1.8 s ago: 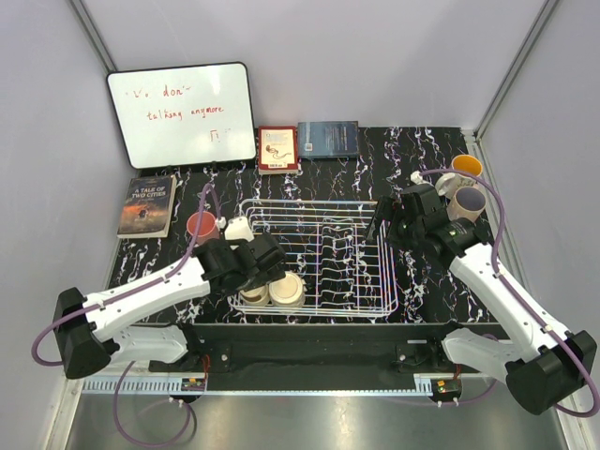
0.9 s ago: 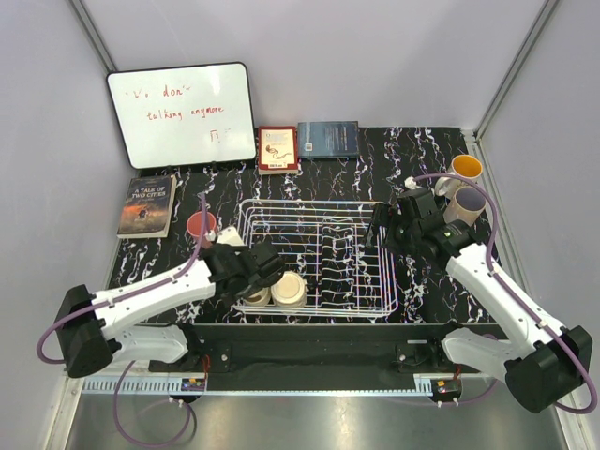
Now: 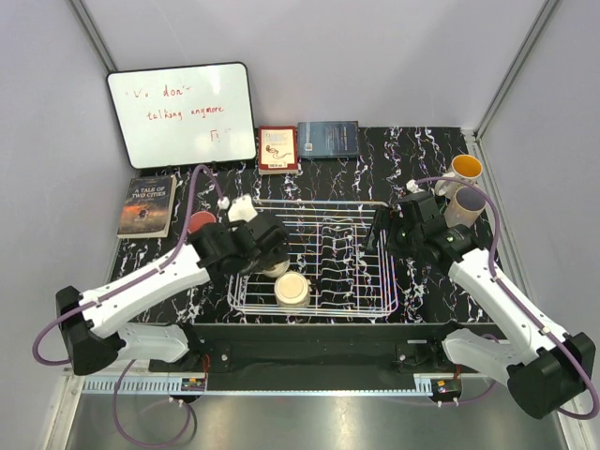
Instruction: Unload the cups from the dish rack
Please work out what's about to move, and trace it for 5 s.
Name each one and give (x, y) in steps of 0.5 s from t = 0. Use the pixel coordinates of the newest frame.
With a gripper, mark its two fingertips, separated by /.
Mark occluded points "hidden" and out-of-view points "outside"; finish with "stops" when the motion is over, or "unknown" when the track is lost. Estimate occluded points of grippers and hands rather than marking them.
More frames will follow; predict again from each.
cream tumbler with brown band: (275, 263) (289, 226) (315, 213) (331, 213) (335, 215) (341, 197) (347, 172) (357, 166) (348, 180) (323, 194) (314, 199)
robot's left gripper: (258, 262)/(282, 253) (275, 231)/(293, 223) (313, 213)/(313, 205) (329, 222)/(324, 217) (332, 222)/(327, 217) (334, 224)/(328, 217) (297, 227)/(310, 216) (260, 253)/(282, 239) (252, 263)/(277, 248) stops
robot's right gripper: (365, 243)/(395, 251) (361, 226)/(390, 234) (339, 212)/(355, 217) (335, 206)/(345, 210) (333, 211)/(335, 212) (338, 207)/(338, 207) (341, 155)/(342, 155) (351, 150)/(352, 150) (347, 179)/(347, 179) (308, 203)/(308, 203) (303, 202)/(307, 202)

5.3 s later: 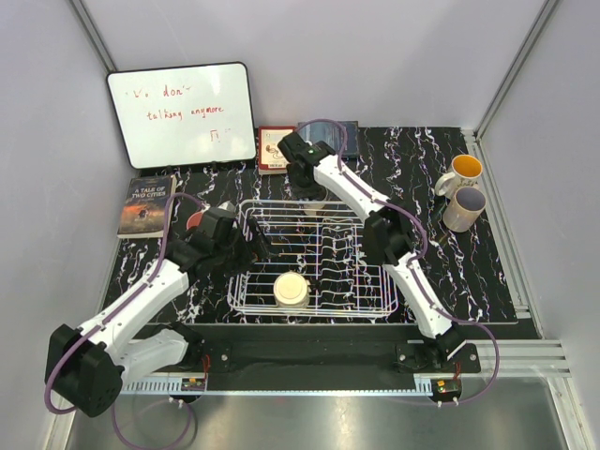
cream mug with black handle: (292, 290) (292, 290) (292, 290) (292, 290) (292, 290) (292, 290) (291, 294) (288, 300) (285, 291) (292, 263) (309, 262)
robot's left gripper: (251, 266)/(276, 252) (248, 263)/(273, 251) (257, 262)/(289, 260) (263, 263)/(294, 275) (279, 251)/(302, 278) (288, 266)/(308, 295) (289, 276)/(309, 303) (294, 285)/(312, 308) (288, 271)/(308, 294) (284, 238)/(308, 246) (308, 251)/(321, 249)
robot's right gripper: (299, 201)/(310, 199) (294, 171)/(325, 167) (327, 211)/(360, 204) (341, 227)/(374, 220) (345, 233)/(378, 225) (348, 239)/(381, 231) (352, 242)/(385, 236) (354, 243)/(387, 238) (354, 244)/(387, 238) (353, 243)/(385, 238) (347, 244)/(379, 239)

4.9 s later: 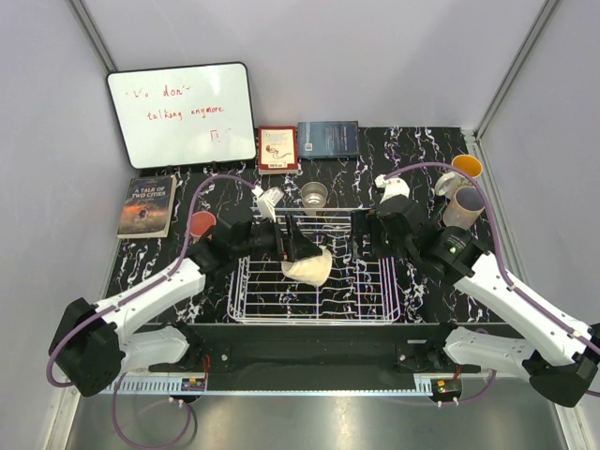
cream mug with black handle: (307, 265) (313, 251) (326, 228) (326, 228) (326, 223) (335, 217) (352, 175) (362, 161) (353, 182) (347, 193) (345, 194)
robot's left gripper: (305, 248)/(321, 249) (311, 241)/(318, 235) (328, 216)/(330, 210) (335, 217)/(334, 210) (337, 207)/(329, 201) (339, 206)/(334, 198) (281, 185)/(293, 172) (260, 230)/(281, 214) (256, 240)/(279, 225) (255, 244)/(278, 230) (253, 245)/(277, 231)
robot's right gripper: (350, 242)/(382, 237) (339, 241)/(365, 238) (327, 242)/(351, 237) (318, 234)/(342, 227) (315, 228)/(316, 227) (324, 235)/(327, 234) (342, 173)/(346, 173) (344, 158)/(348, 159) (338, 184)/(341, 185) (332, 198)/(335, 198) (327, 192)/(346, 193)

